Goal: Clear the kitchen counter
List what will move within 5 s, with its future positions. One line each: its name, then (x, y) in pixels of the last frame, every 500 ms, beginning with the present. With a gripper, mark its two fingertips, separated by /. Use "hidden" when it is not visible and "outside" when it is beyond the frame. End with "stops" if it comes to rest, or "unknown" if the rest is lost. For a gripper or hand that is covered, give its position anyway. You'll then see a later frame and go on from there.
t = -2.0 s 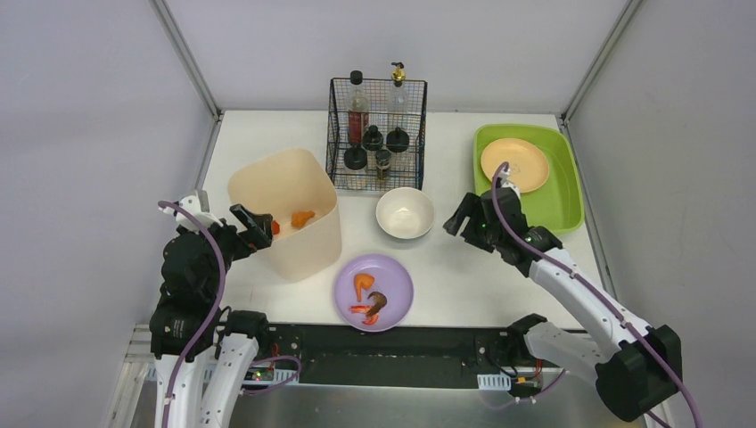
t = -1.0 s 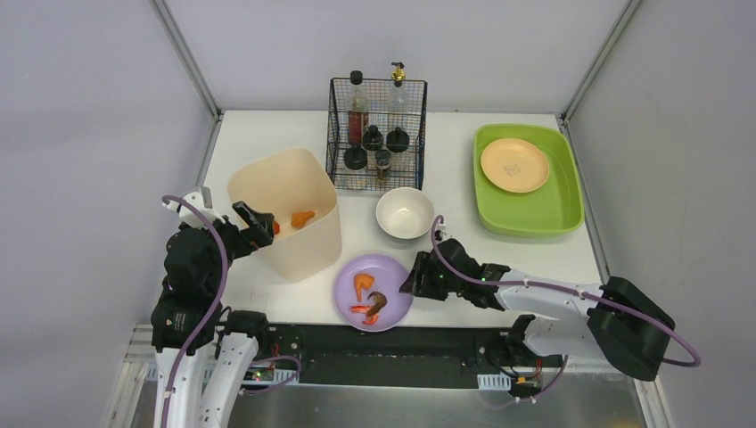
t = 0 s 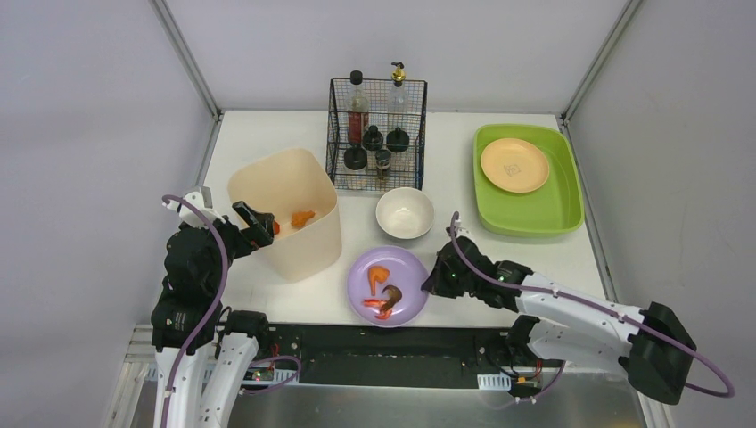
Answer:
purple plate: (389, 286) (397, 258) (384, 204) (343, 148) (311, 134) (286, 156) (281, 174) (275, 170) (263, 161) (257, 162) (282, 151)
orange toy chicken wing: (377, 277) (384, 250) (367, 207) (326, 160) (295, 149) (274, 174) (269, 193) (262, 196) (262, 203) (281, 231) hidden
red toy shrimp: (378, 307) (386, 284) (374, 238) (335, 183) (305, 168) (285, 190) (285, 207) (284, 203) (279, 206) (291, 227) (293, 230)
brown toy sea cucumber: (391, 297) (402, 272) (391, 224) (354, 176) (324, 164) (303, 186) (299, 203) (299, 201) (287, 199) hidden hidden
robot's right gripper: (424, 288)/(424, 288) (437, 258)/(438, 258) (436, 208)/(437, 208) (389, 144)/(389, 144) (355, 133)/(356, 133) (326, 155)/(326, 155) (321, 161)/(322, 161) (316, 156)/(317, 155) (312, 144)/(312, 144) (294, 152)/(295, 152) (297, 150)/(297, 149)

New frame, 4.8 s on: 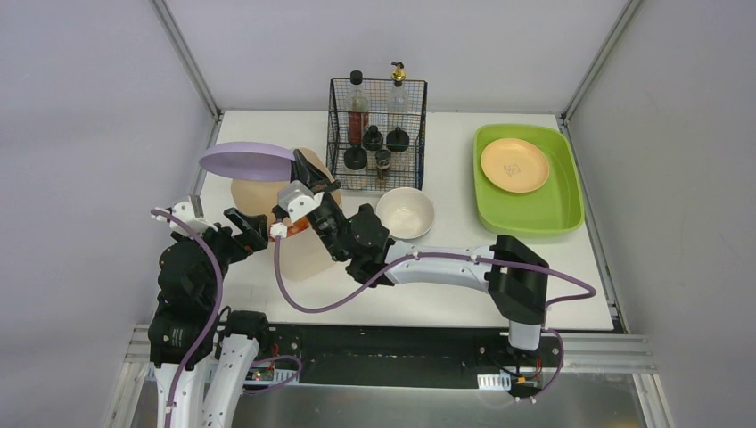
purple plate: (250, 161) (345, 131) (439, 102) (516, 83) (516, 111) (516, 139) (513, 149) (513, 158) stops
robot's right gripper: (293, 151)/(293, 151) (332, 124)/(332, 124) (456, 81)/(456, 81) (560, 109)/(560, 109) (547, 156)/(548, 156) (534, 166)/(534, 167) (526, 181)/(527, 181) (525, 172)/(530, 186) (531, 154)/(539, 172) (479, 158)/(495, 174) (432, 192)/(452, 202)

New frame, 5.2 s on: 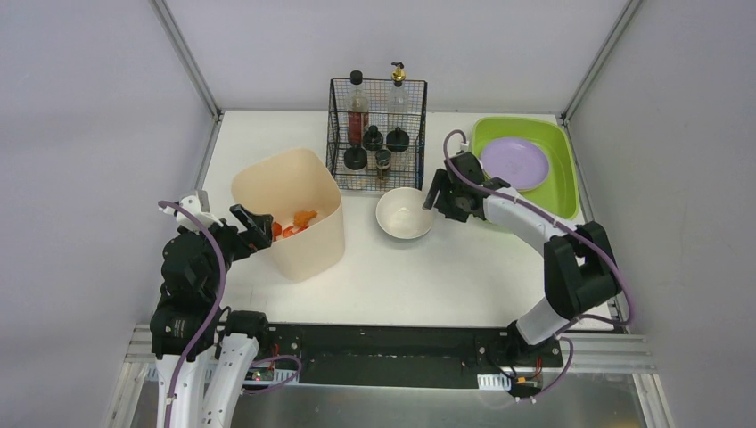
white bowl: (405, 214) (405, 214) (407, 215) (432, 207) (475, 186) (509, 178) (509, 186) (506, 183) (508, 175) (524, 155) (522, 162)
robot's right gripper: (425, 206)/(446, 214) (428, 219)/(432, 220) (430, 223)/(432, 224) (450, 216)/(452, 217) (500, 199)/(502, 201) (534, 197)/(536, 199) (528, 205)/(530, 207) (525, 201)/(526, 203) (526, 197)/(527, 198) (543, 172)/(544, 174) (537, 185)/(538, 186)

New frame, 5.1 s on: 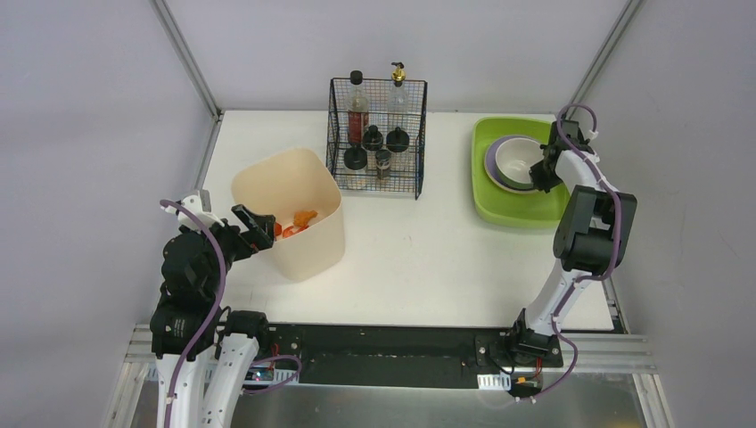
beige waste bin: (289, 214) (289, 214) (289, 214) (289, 214) (289, 214) (296, 215) (302, 216) (302, 218) (303, 215) (305, 207) (306, 200)
red toy shrimp: (292, 231) (292, 231) (292, 231) (292, 231) (292, 231) (298, 234) (303, 238) (302, 240) (303, 237) (305, 228) (307, 220)
small red food piece: (275, 229) (275, 229) (275, 229) (275, 229) (275, 229) hidden hidden (286, 245) hidden hidden hidden
robot's left gripper: (238, 225)/(272, 215) (238, 224)/(272, 214) (238, 224)/(272, 214) (239, 224)/(273, 214) (239, 224)/(273, 214) (252, 224)/(284, 220) (277, 233)/(302, 240) (299, 253)/(313, 265) (313, 245)/(322, 249) (311, 238)/(324, 232) (302, 231)/(320, 223)
robot's right gripper: (536, 184)/(537, 186) (536, 178)/(537, 180) (530, 169)/(541, 189) (527, 146)/(549, 175) (461, 164)/(492, 180) (424, 195)/(459, 198) (417, 201)/(453, 202) stops

